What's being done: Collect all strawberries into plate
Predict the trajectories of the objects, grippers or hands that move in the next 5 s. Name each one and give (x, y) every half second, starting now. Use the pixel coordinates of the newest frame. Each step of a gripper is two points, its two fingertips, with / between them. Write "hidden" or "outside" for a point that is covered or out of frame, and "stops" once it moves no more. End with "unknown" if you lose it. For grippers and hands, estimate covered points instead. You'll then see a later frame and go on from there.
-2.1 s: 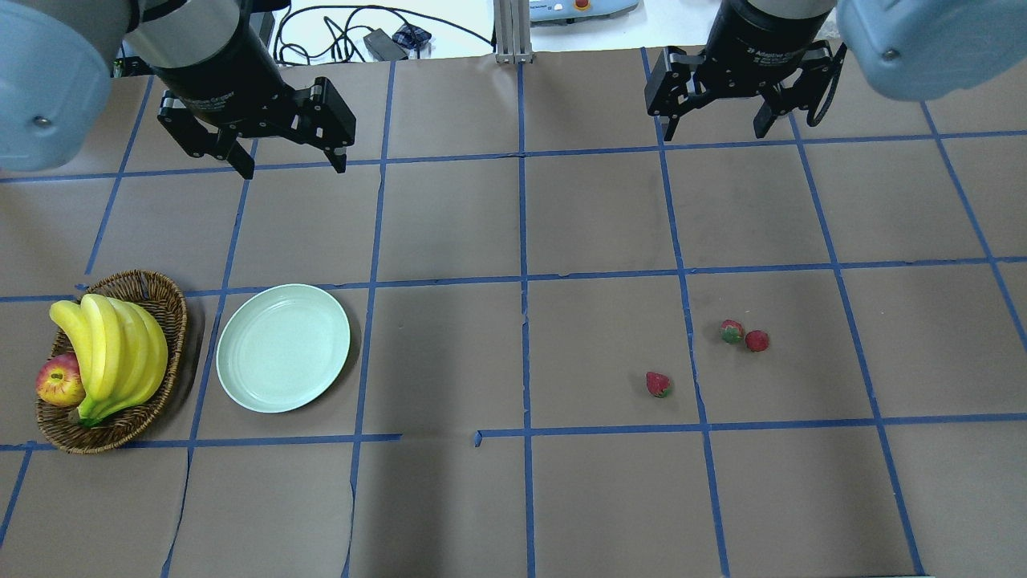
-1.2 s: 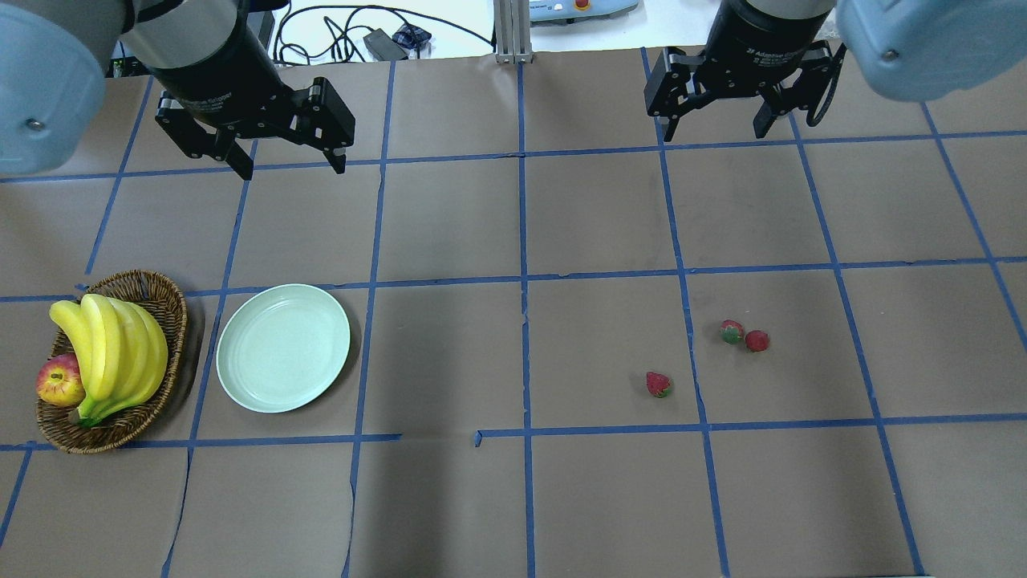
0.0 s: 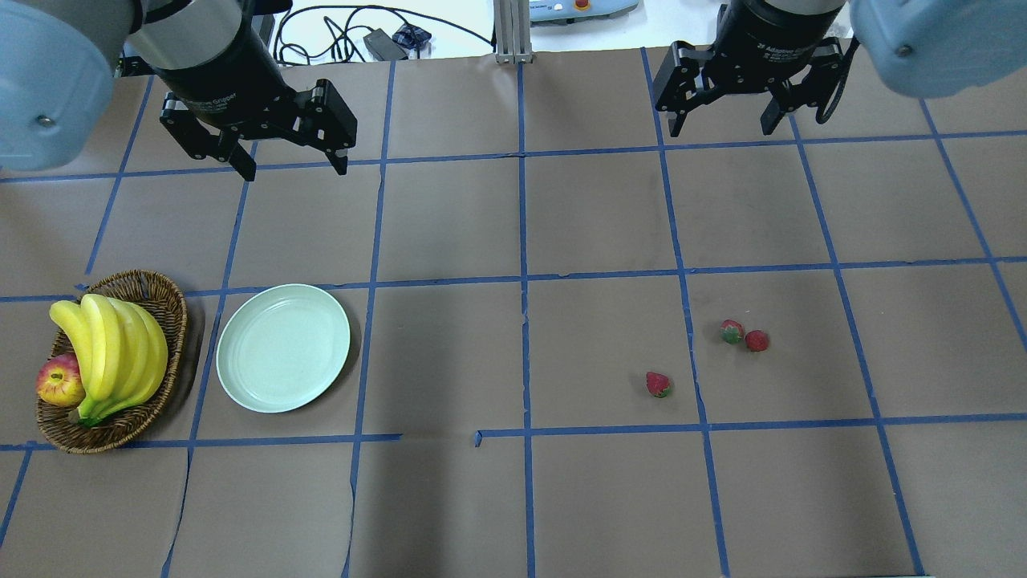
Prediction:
robot's left gripper: (256, 174)/(340, 167) (256, 175)/(340, 167) (257, 176)/(341, 169) (257, 176)/(341, 169) (258, 177)/(341, 170) (260, 187)/(343, 180) (260, 191)/(344, 184) (260, 194)/(343, 188) (262, 202)/(344, 196) (267, 209)/(349, 204) (279, 214)/(360, 210)
robot's right gripper: (677, 129)/(761, 128) (676, 130)/(760, 129) (675, 129)/(759, 128) (675, 129)/(759, 129) (674, 132)/(758, 131) (671, 163)/(751, 161) (676, 173)/(756, 172) (684, 176)/(764, 178) (712, 208)/(787, 213) (723, 277)/(788, 278) (723, 329)/(783, 326)

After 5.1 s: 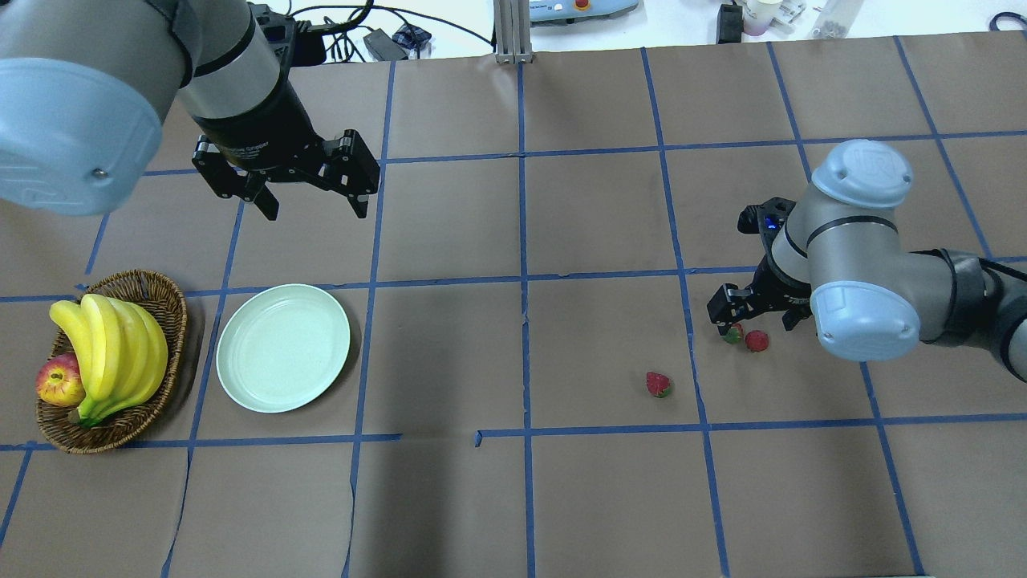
small red strawberry: (757, 340) (757, 340) (757, 340) (757, 340) hidden hidden hidden (685, 281) (568, 276) (499, 285) (487, 301)
robot's right gripper: (727, 335)/(786, 330) (730, 347)/(784, 333) (729, 349)/(775, 330) (730, 355)/(772, 334) (740, 355)/(761, 344) (745, 345)/(761, 336) (748, 310)/(766, 303) (673, 279)/(693, 277) (554, 283)/(576, 284) (482, 288)/(502, 290) (473, 308)/(503, 309)

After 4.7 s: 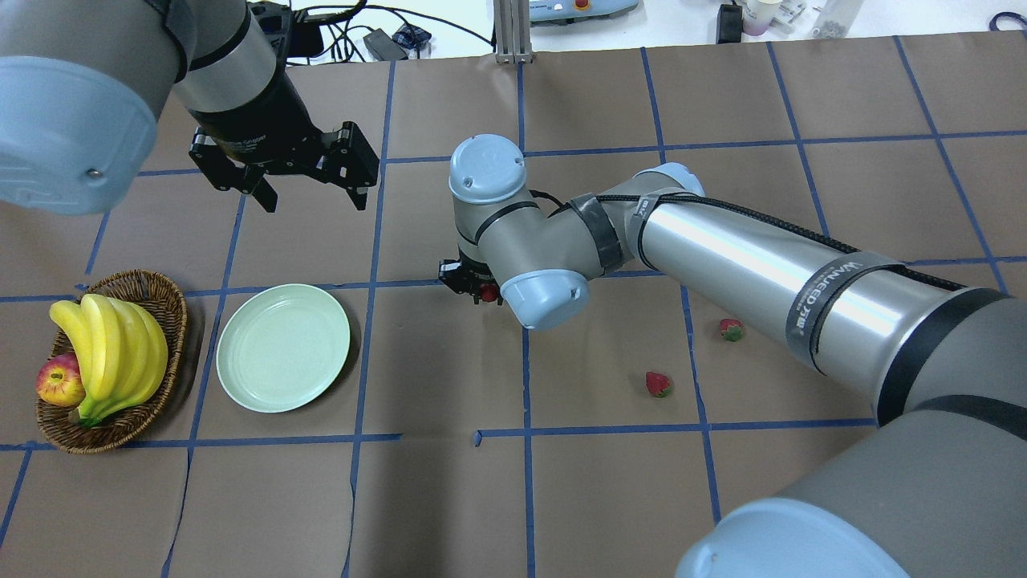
strawberry with green leaves: (732, 331) (732, 331) (732, 331) (732, 331) (732, 331) (732, 331) (733, 330) (721, 310) (653, 281) (535, 294) (475, 309)
robot's right gripper: (478, 301)/(498, 302) (469, 307)/(511, 308) (527, 271)/(587, 271) (642, 256)/(702, 251) (699, 281)/(758, 275) (698, 327)/(754, 321) (713, 335)/(751, 330) (718, 320)/(738, 318) (627, 281)/(647, 281) (506, 305)/(527, 306) (438, 317)/(458, 318)

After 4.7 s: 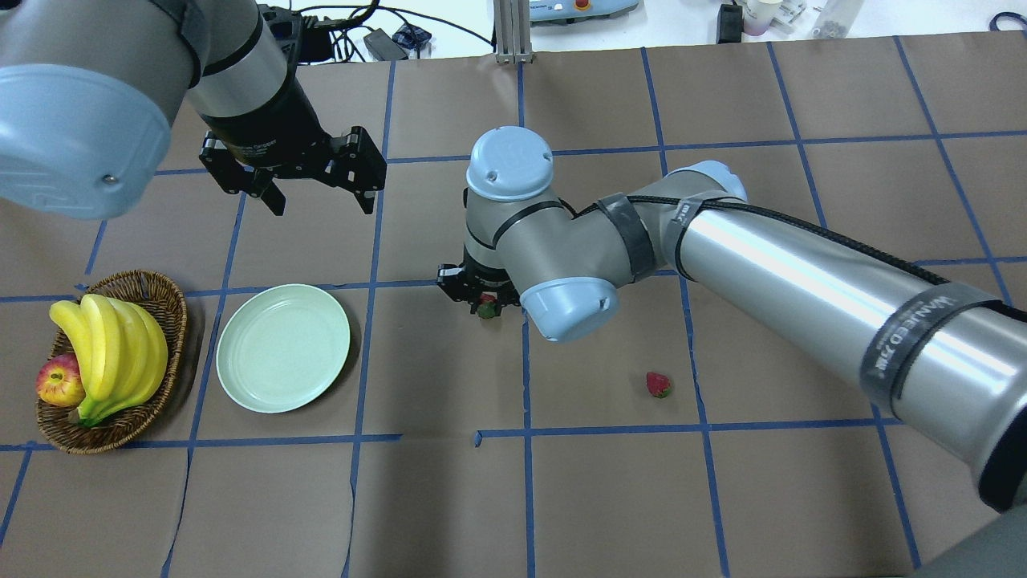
strawberry with green leaves: (488, 302) (467, 313) (448, 323) (457, 325) stops
robot's right gripper: (474, 307)/(495, 309) (432, 321)/(452, 322) (437, 325)/(456, 327) (426, 323)/(470, 326) (433, 300)/(496, 306) (522, 294)/(586, 291) (597, 318)/(659, 307) (609, 344)/(668, 333) (624, 372)/(682, 361) (637, 388)/(678, 379) (644, 395)/(675, 388)

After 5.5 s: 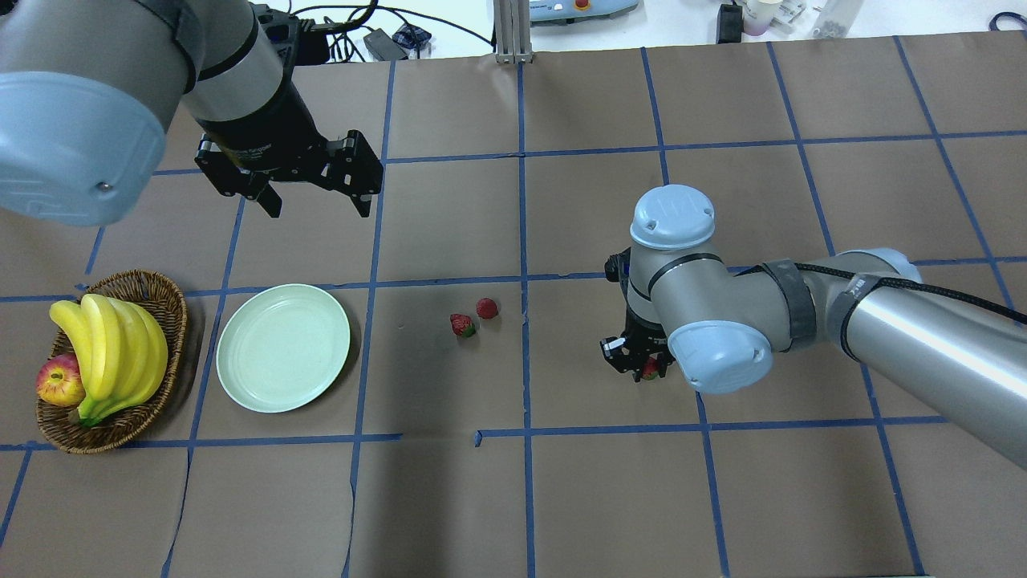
strawberry with green leaves: (648, 368) (548, 347) (486, 337) (429, 328) stops
robot's left gripper: (282, 211)/(364, 209) (279, 208)/(361, 206) (275, 205)/(358, 202) (272, 202)/(355, 200) (270, 201)/(353, 198) (265, 200)/(349, 197) (255, 195)/(338, 194) (255, 196)/(337, 194) (258, 202)/(340, 201) stops
robot's right gripper: (636, 377)/(657, 373) (540, 353)/(562, 352) (438, 340)/(460, 342) (417, 332)/(438, 334) (414, 334)/(443, 337) (403, 322)/(461, 330) (452, 281)/(515, 289) (562, 186)/(634, 199) (658, 168)/(739, 174) (704, 167)/(790, 175) (688, 153)/(774, 166)

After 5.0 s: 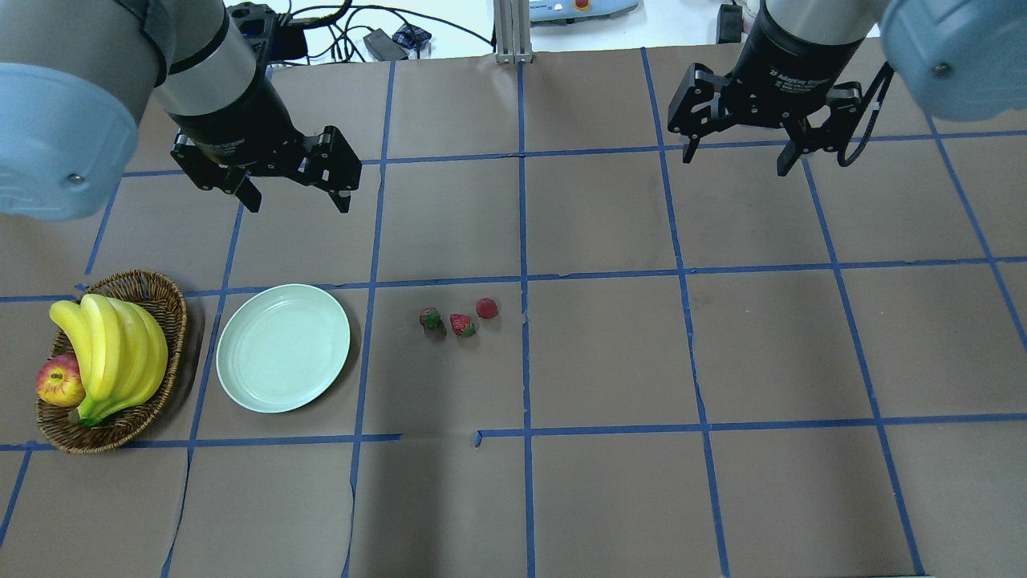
strawberry with green leaves: (430, 321) (430, 321) (430, 321) (430, 321) (430, 321) (430, 321) (428, 321) (404, 308) (341, 297) (290, 322) (286, 345)
robot's left gripper: (261, 205)/(343, 205) (264, 207)/(345, 206) (305, 236)/(375, 234) (356, 267)/(413, 264) (386, 292)/(438, 287) (399, 309)/(444, 304) (411, 323)/(440, 320) (406, 314)/(426, 314) (334, 294)/(355, 296) (272, 330)/(292, 332) (257, 326)/(298, 331)
robot's right gripper: (690, 156)/(776, 168) (688, 134)/(774, 146) (688, 130)/(773, 141) (687, 133)/(772, 143) stops

